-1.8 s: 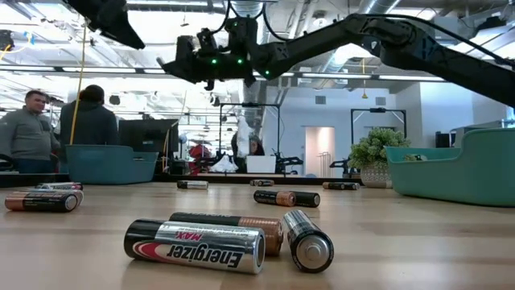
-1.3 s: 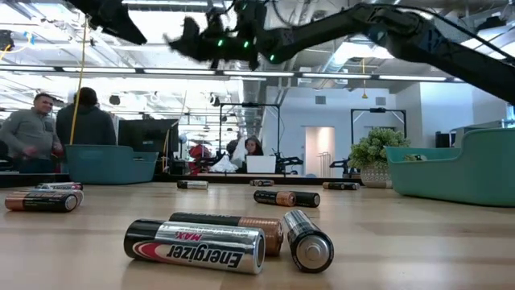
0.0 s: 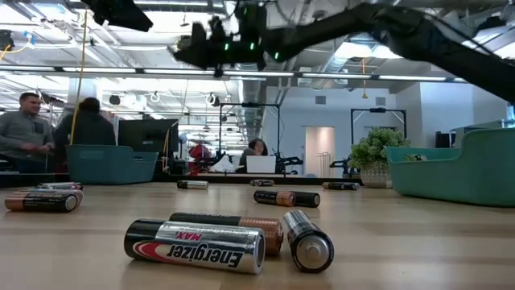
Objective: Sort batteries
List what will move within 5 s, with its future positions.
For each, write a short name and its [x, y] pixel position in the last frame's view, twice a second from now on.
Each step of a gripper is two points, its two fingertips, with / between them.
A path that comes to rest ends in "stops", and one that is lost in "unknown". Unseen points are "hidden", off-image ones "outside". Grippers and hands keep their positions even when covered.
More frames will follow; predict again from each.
silver and black Energizer battery: [173, 53] [148, 98] [140, 111] [142, 122] [145, 128] [143, 132] [144, 141] [159, 176] [161, 180] stops
robot's right gripper: [173, 55]/[174, 57] [149, 101]/[151, 103] [139, 106]/[142, 108] [144, 122]/[146, 124] [145, 134]/[147, 136] [142, 135]/[144, 136] [139, 133]/[143, 135] [136, 132]/[145, 136] [139, 135]/[147, 139] [159, 148]/[166, 151] [164, 158]/[171, 160]

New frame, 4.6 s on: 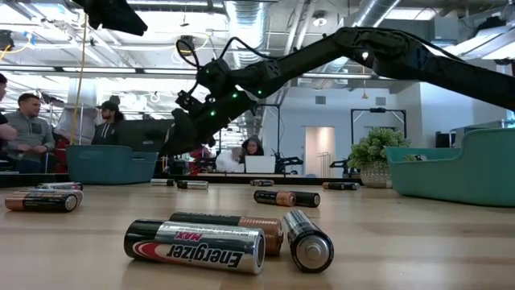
robot's left gripper: [145, 37]/[149, 33] [149, 42]/[153, 38] [151, 45]/[155, 42] [170, 104]/[171, 103] [178, 120]/[179, 120] [181, 118]/[183, 119] [181, 124]/[181, 125] [171, 168]/[170, 171] [163, 173]/[160, 176] [159, 188]/[156, 190] [160, 190]/[159, 190]
robot's right gripper: [161, 150]/[168, 153] [163, 159]/[170, 162] [196, 117]/[201, 121] [228, 80]/[232, 85] [244, 48]/[247, 53] [244, 54]/[246, 57] [283, 52]/[285, 54] [327, 75]/[330, 78] [330, 85]/[332, 88] stops

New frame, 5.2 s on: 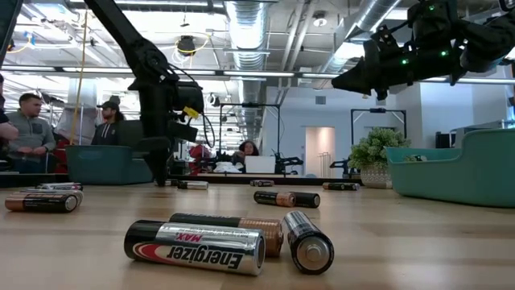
silver and black Energizer battery: [166, 183] [172, 159] [146, 132] [134, 132] [129, 135] hidden hidden hidden hidden hidden hidden
robot's left gripper: [162, 185]/[162, 186] [166, 161]/[166, 162] [142, 129]/[143, 130] [120, 136]/[125, 139] [142, 129]/[146, 130] [165, 121]/[167, 120] [129, 134]/[122, 134] [82, 159]/[61, 159] [114, 148]/[99, 151] [138, 132]/[126, 136] [80, 159]/[59, 163]
robot's right gripper: [330, 82]/[332, 85] [330, 82]/[332, 85] [330, 82]/[332, 85] [329, 81]/[332, 84] [329, 81]/[332, 84] [329, 80]/[331, 84] [325, 75]/[328, 82] [320, 73]/[323, 81] [283, 90]/[286, 96] [235, 95]/[239, 100] [213, 102]/[218, 105]

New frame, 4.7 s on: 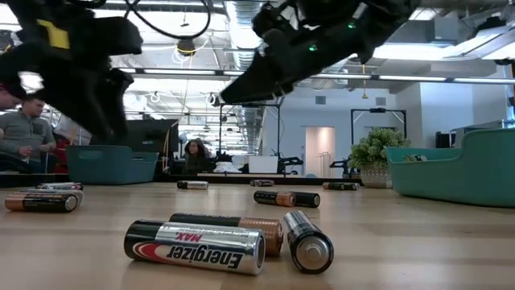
robot's left gripper: [126, 137]/[108, 140] [75, 160]/[58, 163] [64, 162]/[59, 164] [65, 161]/[62, 164] [58, 160]/[59, 165] [53, 162]/[56, 166] [52, 169]/[57, 172] [54, 170]/[60, 171] [57, 170]/[64, 171] [55, 179]/[62, 180] [50, 185]/[56, 186]
robot's right gripper: [217, 98]/[222, 102] [213, 102]/[218, 105] [213, 103]/[218, 106] [213, 103]/[218, 106] [213, 102]/[218, 106] [213, 103]/[219, 106] [216, 108]/[221, 111] stops

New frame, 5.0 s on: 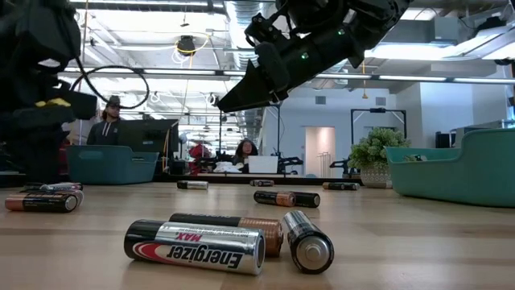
black and copper Duracell battery: [42, 192] [43, 191] [89, 160] [136, 128] [190, 99] [283, 89] [367, 102] [407, 115] [420, 121] hidden hidden
robot's left gripper: [50, 185]/[56, 186] [40, 196]/[45, 200] [40, 200]/[40, 201] [96, 157]/[96, 157] [198, 97]/[199, 95] [288, 86]/[289, 84] [373, 98]/[375, 96] [428, 114]/[430, 112] [426, 118]/[431, 116] [419, 125]/[435, 117] [419, 99]/[430, 92]
robot's right gripper: [217, 108]/[222, 111] [217, 109]/[222, 111] [216, 108]/[222, 111] [229, 67]/[234, 73] [294, 25]/[299, 34] outside outside outside outside outside outside

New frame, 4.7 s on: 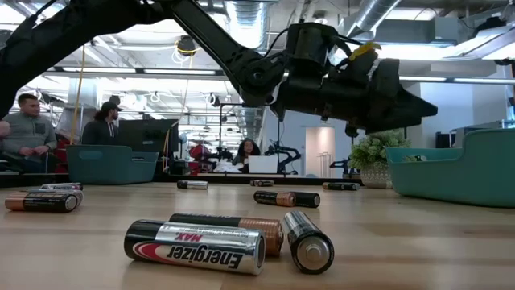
black and copper Duracell battery: [298, 199] [298, 199] [298, 199] [298, 199] [298, 199] [298, 199] [298, 199] [293, 199] [284, 147] [300, 86] [356, 64]
black and copper Duracell battery: [274, 198] [274, 198] [274, 198] [274, 198] [274, 198] [274, 198] [274, 198] [262, 200] [246, 202] [234, 203] [230, 204]
robot's left gripper: [424, 118]/[438, 109] [392, 89]/[398, 85] [274, 53]/[275, 50] [199, 42]/[199, 38] [167, 36]/[166, 33] [160, 38]/[159, 34] [160, 38]/[159, 35] [159, 39]/[159, 35] [159, 40]/[159, 36] [159, 43]/[158, 40] [160, 46]/[159, 43]
robot's right gripper: outside outside outside [290, 69]/[294, 77] [290, 148]/[294, 152] [301, 199]/[307, 196] [304, 220]/[309, 214] [307, 220]/[309, 218] [301, 186]/[303, 185] [291, 64]/[292, 67] [377, 76]/[377, 78]

